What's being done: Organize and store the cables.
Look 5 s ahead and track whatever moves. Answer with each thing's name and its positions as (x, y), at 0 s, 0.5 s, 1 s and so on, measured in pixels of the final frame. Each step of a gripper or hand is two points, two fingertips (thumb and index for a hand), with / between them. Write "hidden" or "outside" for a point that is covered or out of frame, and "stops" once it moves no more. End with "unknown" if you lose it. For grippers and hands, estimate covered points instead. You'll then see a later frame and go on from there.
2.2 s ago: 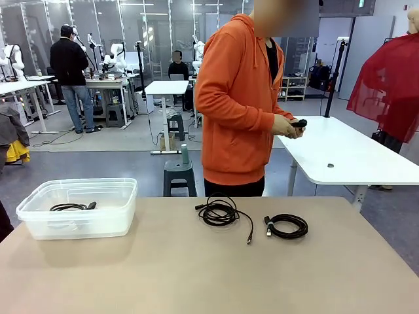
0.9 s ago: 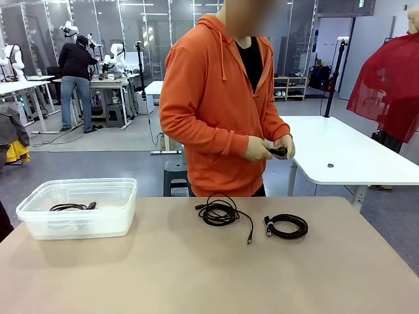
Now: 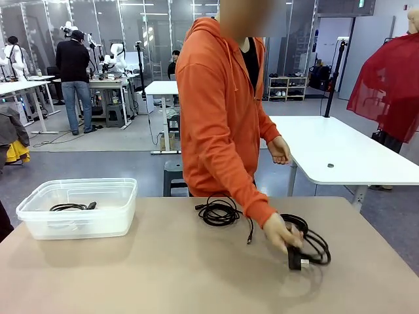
black power cord with plug: (306, 249) (305, 267) stops
thin black coiled cable: (221, 213) (221, 213) (221, 213) (221, 213) (221, 213) (221, 213) (222, 211) (222, 209) (217, 199) (209, 183) (220, 163)
hand on the left: (299, 234)/(302, 246) (292, 257)/(297, 264) (271, 179)/(274, 185) (262, 167)/(261, 173) (246, 174)/(247, 179) (230, 185)/(235, 189) (225, 192)/(230, 197) (220, 198)/(224, 205) (211, 192)/(214, 201) (203, 174)/(201, 183) (216, 155)/(212, 163)
hand on the right: (287, 156)/(284, 163) (283, 156)/(281, 164) (285, 162)/(284, 169) (276, 169)/(274, 175) (275, 177)/(274, 183) (275, 183)/(274, 190) (268, 181)/(266, 188) (261, 179)/(259, 186) (243, 180)/(243, 187) (238, 171)/(237, 178) (245, 153)/(245, 161)
robot's right gripper: outside outside outside outside outside/(402, 190) (394, 210)/(360, 220) (343, 234)/(308, 239) (310, 234)/(277, 236) (306, 239)/(273, 242) (306, 246)/(274, 249) (305, 268)/(274, 270)

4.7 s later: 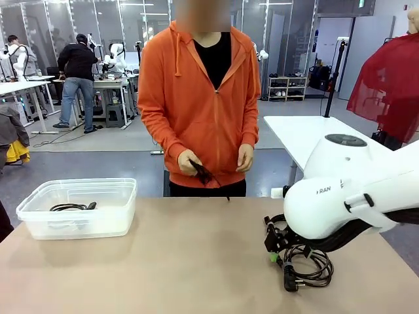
black power cord with plug: (305, 267) (305, 267) (305, 267) (304, 268) (303, 263) (277, 257) (244, 251) (223, 257) (203, 263) (195, 266) (196, 266)
thin black coiled cable: (205, 175) (230, 154) (256, 134) (258, 126) (261, 131) (262, 127) (263, 120) (260, 120) stops
hand on the left: (200, 164)/(196, 173) (226, 149)/(223, 157) (252, 134)/(250, 141) (256, 129)/(254, 137) (258, 125)/(257, 141) (257, 120)/(257, 136) (257, 115)/(257, 127) (260, 115)/(257, 127) (263, 116)/(257, 127) (263, 117)/(256, 129) (263, 115)/(258, 126)
hand on the right: (240, 164)/(238, 171) (249, 146)/(250, 154) (257, 128)/(263, 138) (258, 119)/(263, 132) (265, 119)/(262, 129) (265, 113)/(272, 118) (263, 105)/(285, 105) (262, 109)/(277, 112) (260, 113)/(270, 119) (260, 114)/(266, 123) (259, 112)/(265, 120)
robot's right gripper: (305, 257)/(274, 259) (304, 272)/(273, 273) (289, 275)/(281, 276) (286, 272)/(283, 272) (288, 271)/(282, 271) (273, 244)/(266, 244) (228, 252)/(222, 252) (187, 261)/(181, 261) (178, 268)/(172, 268) (184, 267)/(169, 268) (189, 263)/(161, 263)

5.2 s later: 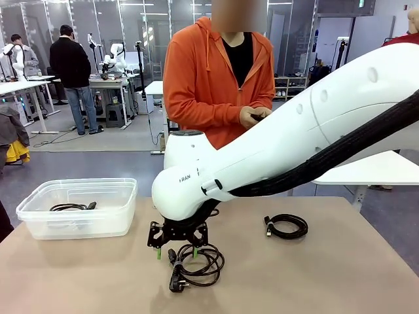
thin black coiled cable: (258, 118) hidden (252, 128) (252, 127) (250, 128) (249, 130) (250, 130) (249, 128) (247, 127) (249, 126) (254, 125)
hand on the left: (263, 113)/(259, 124) (259, 118)/(256, 128) (253, 125)/(250, 133) (253, 127)/(249, 134) (249, 123)/(250, 135) (247, 123)/(250, 135) (251, 127)/(248, 135) (251, 128)/(247, 135) (250, 127)/(245, 134) (252, 127)/(247, 134) (257, 125)/(253, 131)
hand on the right: (259, 111)/(264, 118) (261, 114)/(266, 123) (256, 120)/(259, 130) (250, 122)/(253, 132) (252, 123)/(254, 134) (253, 123)/(254, 136) (254, 123)/(254, 133) (254, 123)/(253, 130) (250, 121)/(252, 129) (251, 119)/(253, 127) (257, 117)/(258, 124)
robot's left gripper: outside outside outside (30, 168)/(22, 148) (102, 176)/(81, 165) (109, 180)/(88, 168) (137, 201)/(112, 188) (168, 225)/(137, 219) (171, 245)/(140, 239) (180, 252)/(149, 250) (186, 258)/(155, 259)
robot's right gripper: (191, 258)/(158, 258) (218, 235)/(184, 237) (275, 209)/(249, 217) (332, 212)/(313, 223) (356, 228)/(346, 243) (356, 227)/(347, 242) (356, 227)/(348, 243) (356, 227)/(348, 243) (364, 187)/(354, 204) (370, 160)/(362, 178) (370, 160)/(361, 178)

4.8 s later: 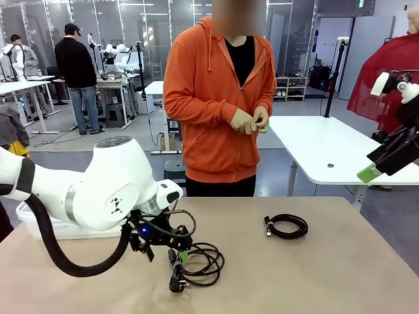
black power cord with plug: (196, 266) (196, 266) (196, 266) (196, 266) (195, 267) (195, 267) (189, 253) (178, 227) (161, 208) (126, 188) (91, 167)
thin black coiled cable: (252, 126) (257, 123) (255, 122) (252, 122) (246, 122) (240, 122) (239, 125) (247, 124) (262, 120) (272, 120) (283, 120)
hand on the left: (255, 126)/(251, 133) (261, 123)/(256, 130) (258, 116)/(257, 126) (256, 114)/(256, 124) (253, 115)/(250, 123) (248, 116)/(243, 123) (245, 121)/(242, 128) (252, 122)/(252, 128) (268, 118)/(267, 123) (279, 118)/(279, 124) (290, 118)/(291, 125)
hand on the right: (255, 118)/(257, 125) (259, 114)/(261, 122) (261, 113)/(262, 122) (261, 112)/(260, 121) (254, 110)/(254, 119) (247, 109)/(249, 118) (246, 117)/(247, 124) (253, 120)/(255, 125) (265, 115)/(269, 120) (276, 115)/(281, 120) (287, 116)/(293, 120)
robot's left gripper: (185, 258)/(154, 258) (189, 262)/(158, 264) (191, 266)/(160, 268) (191, 270)/(160, 271) (180, 271)/(174, 271) (180, 270)/(174, 270) (177, 259)/(173, 259) (160, 218)/(157, 217) (158, 211)/(155, 211) (154, 206)/(150, 206) (92, 162)/(89, 162)

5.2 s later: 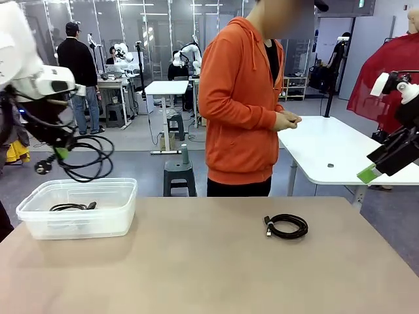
black power cord with plug: (77, 159) (62, 165) (62, 165) (58, 173) (62, 191) (67, 202) (70, 207) stops
thin black coiled cable: (287, 120) hidden hidden (301, 111) (299, 120) (270, 129) (247, 129) (233, 132) (242, 130) (256, 126) (256, 128)
small gray cable tie: (331, 166) (331, 166) (331, 166) (331, 166) (306, 130) (277, 118) (253, 118) (240, 123) (253, 125) (267, 122) (267, 124)
hand on the left: (295, 118)/(296, 126) (302, 105)/(301, 111) (310, 125)/(307, 133) (329, 164)/(333, 164) (306, 128)/(309, 132) (278, 115)/(274, 120) (255, 116)/(247, 119) (240, 120)/(241, 124) (254, 120)/(248, 124) (267, 116)/(262, 121) (269, 117)/(263, 123)
hand on the right: (291, 116)/(298, 120) (295, 103)/(304, 106) (296, 118)/(304, 123) (301, 101)/(305, 105) (293, 115)/(302, 115) (276, 113)/(279, 122) (252, 113)/(253, 123) (240, 117)/(242, 126) (252, 118)/(254, 126) (268, 117)/(268, 126) (269, 119)/(268, 128)
robot's left gripper: (66, 155)/(63, 154) (49, 162)/(46, 161) (49, 163)/(46, 162) (44, 171)/(41, 171) (49, 189)/(46, 188) (58, 204)/(47, 203) (63, 196)/(39, 195) (62, 193)/(36, 192) (62, 193)/(37, 192) (62, 193)/(37, 192) (63, 190)/(38, 189)

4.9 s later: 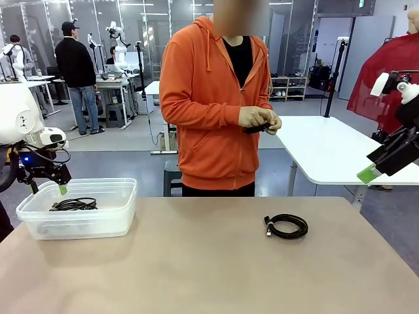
thin black coiled cable: (257, 128) (252, 129) (248, 131) (247, 131) (248, 129) (248, 129) (251, 133) (255, 134) (257, 135) (259, 138) (261, 141)
small gray cable tie: (268, 124) (262, 125) (257, 126) (255, 127) hidden hidden hidden hidden hidden hidden hidden
hand on the left: (270, 117)/(264, 122) (264, 119)/(258, 124) (259, 120)/(253, 125) (257, 121)/(254, 128) (260, 123)/(258, 131) (260, 122)/(257, 132) (260, 129)/(258, 138) (261, 130)/(259, 139) (263, 132)/(260, 141) (265, 135)/(261, 143) (266, 138)/(262, 147)
hand on the right: (270, 119)/(269, 128) (265, 120)/(265, 129) (261, 121)/(261, 131) (259, 122)/(260, 131) (261, 121)/(261, 130) (262, 122)/(261, 132) (263, 128)/(262, 137) (264, 129)/(262, 138) (265, 130)/(263, 141) (265, 132)/(263, 144) (265, 134)/(264, 147)
robot's left gripper: (63, 192)/(37, 191) (51, 180)/(27, 175) (29, 186)/(12, 176) (15, 182)/outside (2, 178)/outside stops
robot's right gripper: (370, 160)/(361, 178) (370, 160)/(361, 178) (370, 160)/(361, 178) (370, 160)/(361, 178) (370, 160)/(361, 178) (370, 160)/(361, 178) (370, 160)/(361, 178) (358, 166)/(344, 180) (316, 183)/(288, 182) (310, 188)/(281, 185) (303, 191)/(275, 189)

